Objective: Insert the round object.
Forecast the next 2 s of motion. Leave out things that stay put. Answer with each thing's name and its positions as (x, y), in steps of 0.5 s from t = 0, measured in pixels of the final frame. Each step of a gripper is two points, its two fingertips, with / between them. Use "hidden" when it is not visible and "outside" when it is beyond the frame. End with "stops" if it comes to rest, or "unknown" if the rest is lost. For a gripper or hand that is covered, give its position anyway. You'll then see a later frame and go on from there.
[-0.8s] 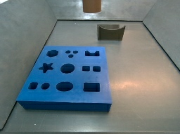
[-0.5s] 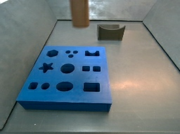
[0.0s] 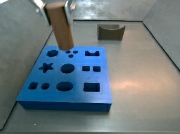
brown cylinder peg: (60, 26) (60, 40) (62, 46) (64, 52) (67, 58)
robot gripper: (49, 25)/(69, 25) (49, 40)/(68, 39) (52, 46)/(71, 46) (55, 52)/(73, 52) (58, 59)/(75, 58)

